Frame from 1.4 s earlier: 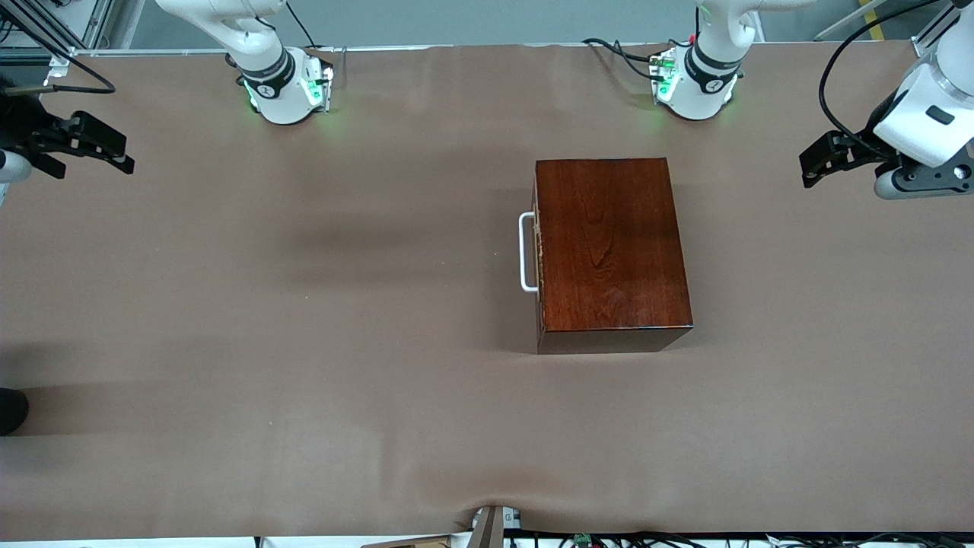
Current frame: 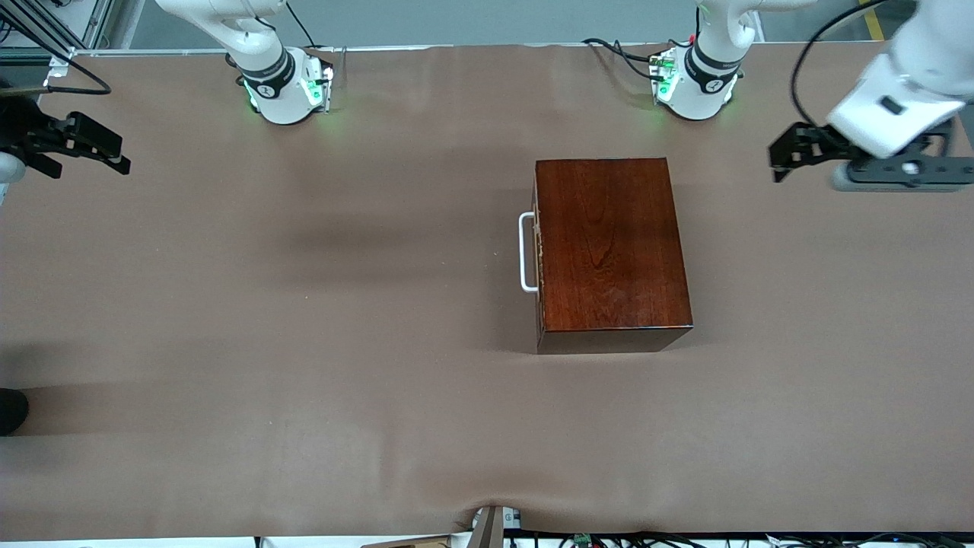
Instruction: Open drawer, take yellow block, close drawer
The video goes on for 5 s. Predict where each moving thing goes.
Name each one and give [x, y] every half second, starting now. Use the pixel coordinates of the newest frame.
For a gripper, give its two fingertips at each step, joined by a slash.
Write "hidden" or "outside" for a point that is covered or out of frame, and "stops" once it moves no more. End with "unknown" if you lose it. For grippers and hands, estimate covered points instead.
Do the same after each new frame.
wooden drawer with white handle: [594, 253] [594, 253] [594, 253] [594, 253] [594, 253] [594, 253] [591, 253] [585, 253] [574, 253] [564, 253] [556, 253]
robot's left gripper: [779, 178]/[847, 178] [678, 185]/[740, 191] [557, 220]/[612, 225] [486, 246]/[534, 244] [485, 265]/[529, 261] [483, 267]/[525, 264] [483, 269]/[525, 263] [468, 274]/[510, 264] [457, 277]/[498, 264] [453, 281]/[492, 264] [447, 283]/[486, 264]
robot's right gripper: [64, 172]/[127, 169] [63, 173]/[127, 169] [63, 173]/[126, 169] [63, 175]/[126, 171] [57, 176]/[120, 174] [56, 178]/[119, 175] [57, 178]/[120, 176] [61, 185]/[123, 183] [56, 191]/[118, 189] [55, 210]/[116, 209] [48, 215]/[107, 216]

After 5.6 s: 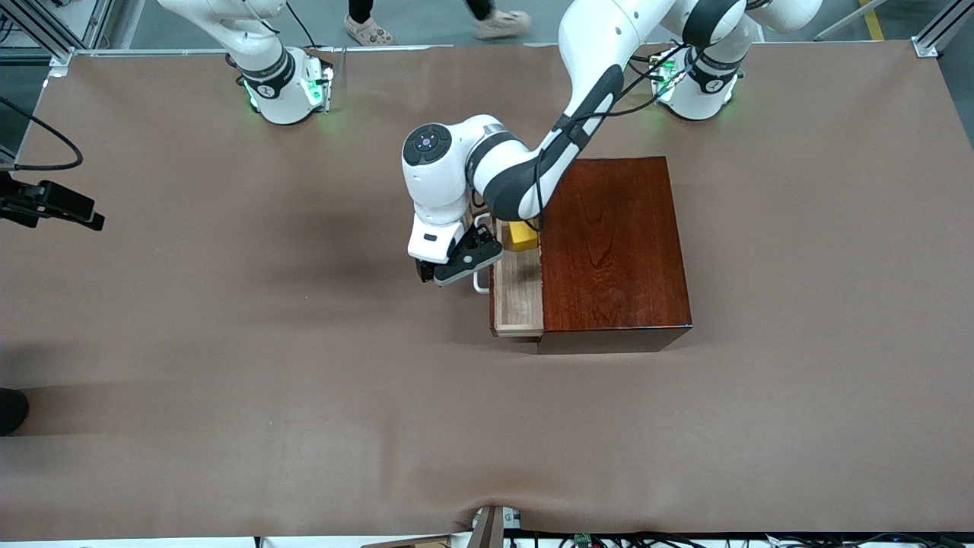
robot's left gripper: [439, 283]/[478, 264] [428, 281]/[468, 264] [429, 272]/[469, 256] [434, 260]/[475, 245] [459, 249]/[506, 236] [557, 237]/[618, 231] [688, 216]/[756, 216] [755, 207]/[826, 211] [777, 208]/[848, 210] [781, 199]/[853, 202] [778, 196]/[850, 199]
robot's right gripper: [40, 222]/[101, 224] [75, 220]/[131, 230] [129, 213]/[179, 235] [162, 205]/[207, 233] [198, 197]/[239, 230] [289, 195]/[324, 234] [370, 202]/[396, 245] [447, 204]/[465, 247] [495, 209]/[504, 252] [507, 206]/[515, 247] [508, 207]/[516, 245]

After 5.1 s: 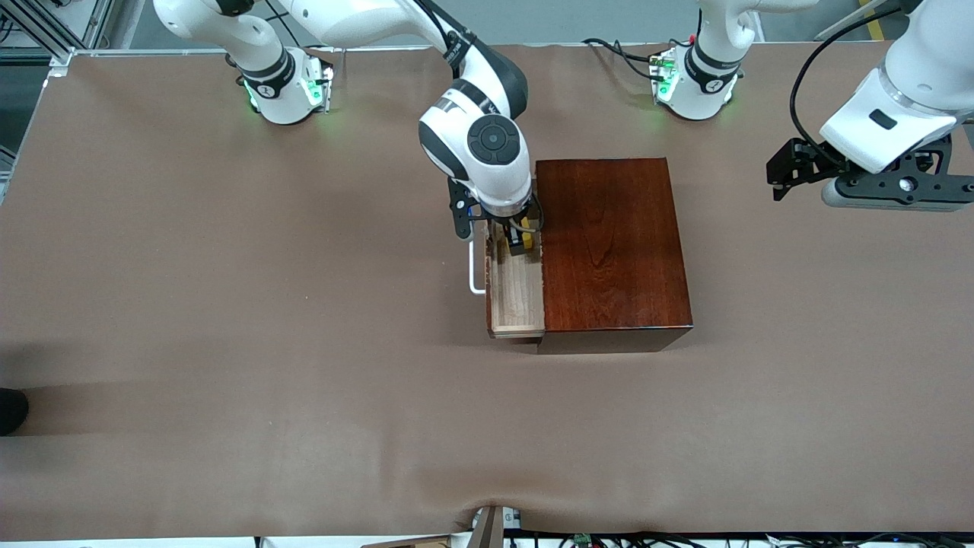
yellow block: [517, 234] [520, 233] [513, 236] [480, 246] [419, 268] [324, 298] [254, 306] [226, 304] [222, 297] stops
robot's left gripper: [778, 196]/[849, 199] [781, 191]/[853, 194] [787, 193]/[858, 195] [763, 188]/[830, 194] [682, 182]/[746, 189] [561, 197]/[617, 191] [461, 224]/[507, 204] [422, 256]/[457, 230] [418, 268]/[445, 239] [429, 268]/[453, 237] [448, 266]/[470, 232]
robot's right gripper: [509, 207]/[516, 245] [513, 217]/[517, 240] [508, 224]/[512, 250] [476, 235]/[483, 262] [408, 262]/[421, 287] [307, 294]/[328, 313] [234, 302]/[258, 315] [205, 307]/[229, 314] [201, 294]/[225, 299] [205, 292]/[227, 295] [196, 289]/[228, 294]

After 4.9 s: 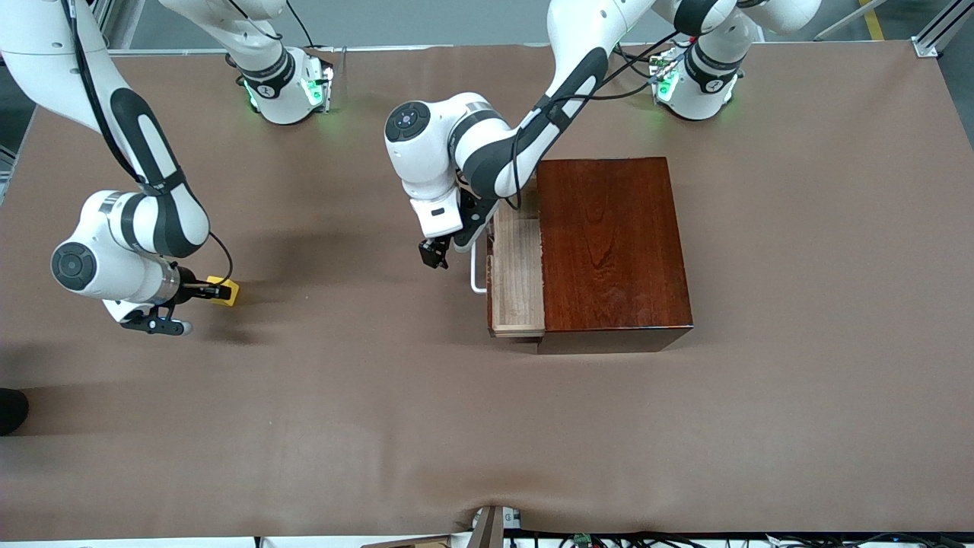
wooden drawer with white handle: [543, 254] [573, 253] [588, 253] stops
robot's left gripper: [443, 266]/[466, 233] [478, 271]/[496, 234] [492, 275]/[507, 236] [500, 278]/[514, 238] [488, 271]/[508, 233] [500, 253]/[528, 214] [581, 242]/[622, 203] [695, 225]/[751, 198] [787, 213]/[853, 199] [821, 211]/[888, 205] [804, 202]/[871, 199]
robot's right gripper: [201, 290]/[226, 294] [190, 290]/[229, 295] [150, 293]/[195, 297] [113, 292]/[166, 294] [90, 228]/[153, 225] [69, 191]/[136, 187] [71, 186]/[136, 183] [43, 188]/[109, 182] stops

